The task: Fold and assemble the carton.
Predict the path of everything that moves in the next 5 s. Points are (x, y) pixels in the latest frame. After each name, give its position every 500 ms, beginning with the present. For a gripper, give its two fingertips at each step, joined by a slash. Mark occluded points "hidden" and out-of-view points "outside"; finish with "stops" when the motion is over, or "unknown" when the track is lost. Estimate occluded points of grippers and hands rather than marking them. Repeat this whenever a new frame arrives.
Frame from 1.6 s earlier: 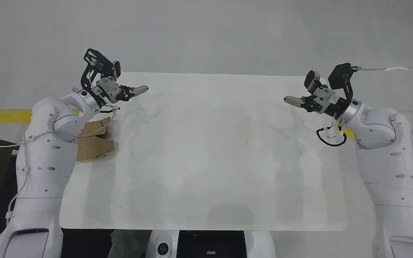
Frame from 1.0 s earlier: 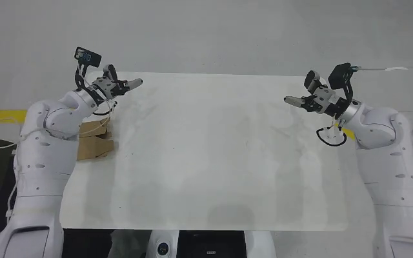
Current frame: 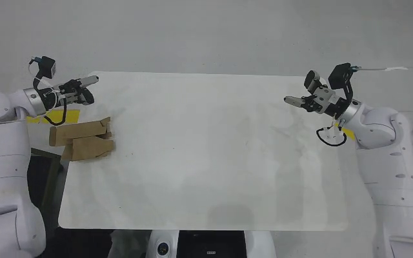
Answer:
brown cardboard carton: (85, 139) (85, 139) (85, 139) (85, 139) (87, 136) (92, 129) (101, 114) (126, 98) (159, 102) (194, 120) (201, 132)
robot's left gripper: (92, 96)/(97, 77) (73, 109)/(78, 87) (49, 120)/(57, 94) (38, 140)/(50, 112) (48, 144)/(58, 118) (59, 123)/(60, 122) (66, 93)/(66, 93) (85, 67)/(85, 67) (138, 62)/(138, 61) (179, 82)/(179, 82) (185, 103)/(185, 103)
robot's right gripper: (285, 100)/(304, 75) (285, 100)/(304, 75) (285, 100)/(304, 75) (285, 100)/(304, 75) (285, 100)/(304, 75) (285, 100)/(304, 75) (285, 100)/(304, 75) (285, 100)/(304, 75) (285, 100)/(304, 75) (285, 100)/(304, 75) (272, 111)/(285, 86)

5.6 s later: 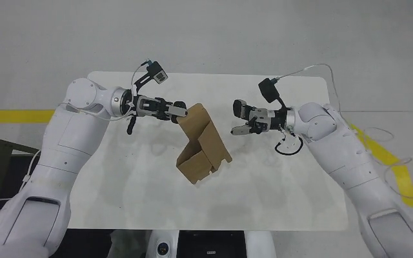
brown cardboard carton: (202, 145) (202, 148) (201, 151) (200, 152) (203, 144) (210, 120) (212, 104) (209, 103) (205, 103) (205, 126) (204, 143)
robot's left gripper: (189, 114)/(188, 114) (189, 118)/(189, 118) (188, 118)/(188, 118) (187, 119)/(187, 119) (186, 112)/(181, 108) (173, 98)/(172, 105) (182, 107)/(186, 120) (188, 117)/(190, 125) (188, 123)/(188, 124) (184, 139)/(184, 139) (182, 156)/(182, 156)
robot's right gripper: (233, 134)/(230, 108) (219, 148)/(213, 122) (206, 153)/(202, 137) (200, 150)/(199, 148) (200, 147)/(199, 146) (219, 110)/(219, 110) (214, 99)/(214, 99) (211, 97)/(211, 97) (213, 98)/(213, 95) (230, 120)/(226, 106) (230, 134)/(224, 122)

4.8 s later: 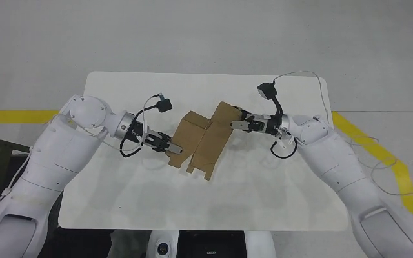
brown cardboard carton: (205, 140) (203, 148) (203, 147) (210, 123) (210, 106) (209, 104) (205, 106) (203, 107) (201, 106) (200, 105) (197, 111)
robot's left gripper: (182, 151)/(182, 152) (181, 158)/(181, 158) (178, 155)/(179, 156) (169, 124)/(170, 125) (177, 119)/(175, 116) (175, 115)/(170, 111) (176, 112)/(171, 107) (178, 107)/(177, 102) (179, 106)/(180, 104) (179, 105)/(179, 105) (179, 111)/(179, 111)
robot's right gripper: (232, 125)/(227, 114) (223, 137)/(218, 128) (216, 137)/(216, 137) (228, 111)/(228, 110) (224, 99)/(224, 99) (225, 99)/(225, 98) (221, 101)/(221, 101) (217, 102)/(217, 102) (217, 102)/(217, 102) (219, 103)/(219, 103) (238, 104)/(235, 91)

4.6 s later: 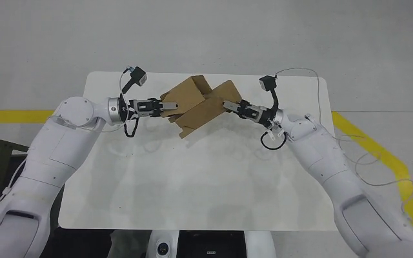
brown cardboard carton: (199, 105) (196, 113) (194, 120) (195, 125) (196, 128) (197, 132) (200, 135) (204, 127) (203, 123) (199, 124) (198, 123)
robot's left gripper: (178, 106)/(178, 106) (180, 114)/(180, 114) (180, 123)/(180, 123) (182, 127)/(182, 127) (184, 133)/(184, 133) (187, 141)/(187, 141) (185, 140)/(185, 141) (176, 128)/(176, 137) (176, 127)/(171, 127) (181, 126)/(173, 124) (179, 123)/(173, 122)
robot's right gripper: (223, 103)/(223, 101) (234, 106)/(230, 92) (210, 119)/(205, 108) (205, 125)/(202, 115) (199, 128)/(197, 121) (194, 132)/(193, 128) (194, 132)/(194, 132) (198, 125)/(198, 124) (199, 120)/(199, 120) (192, 120)/(192, 120) (193, 119)/(193, 119)

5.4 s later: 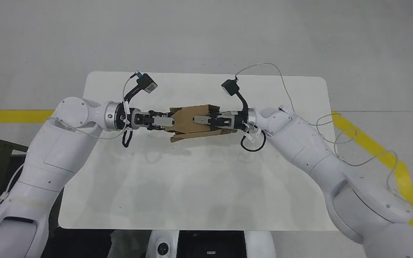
brown cardboard carton: (198, 123) (197, 123) (205, 124) (205, 127) (205, 129) (202, 133) (203, 126) (205, 118) (203, 115) (204, 112) (202, 108)
robot's left gripper: (179, 123)/(173, 122) (181, 124)/(176, 123) (192, 127)/(181, 126) (199, 131)/(190, 132) (187, 124)/(178, 122) (185, 122)/(174, 119) (185, 124)/(176, 122) (188, 131)/(179, 129) (187, 131)/(179, 129) (192, 141)/(183, 139) (189, 136)/(181, 134)
robot's right gripper: (193, 119)/(193, 119) (192, 119)/(192, 119) (198, 120)/(198, 120) (197, 123)/(197, 123) (202, 123)/(202, 123) (195, 134)/(195, 134) (198, 122)/(198, 122) (200, 115)/(200, 115) (199, 110)/(199, 110) (202, 106)/(202, 106) (193, 115)/(193, 115)

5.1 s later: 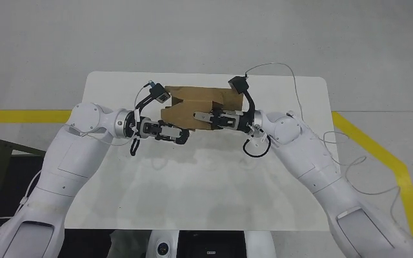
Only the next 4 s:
brown cardboard carton: (201, 108) (212, 111) (210, 117) (208, 120) (204, 122) (197, 124) (194, 124) (192, 124) (199, 115)
robot's left gripper: (189, 135)/(180, 133) (175, 122)/(165, 118) (170, 125)/(170, 125) (168, 126)/(172, 127) (170, 128)/(175, 130) (172, 126)/(176, 128) (173, 124)/(176, 125) (173, 122)/(174, 122) (171, 123)/(173, 123)
robot's right gripper: (194, 115)/(194, 114) (209, 108)/(209, 108) (209, 118)/(209, 118) (210, 118)/(210, 118) (201, 123)/(200, 123) (195, 123)/(195, 123) (192, 124)/(192, 124) (189, 126)/(189, 126) (197, 115)/(197, 115)

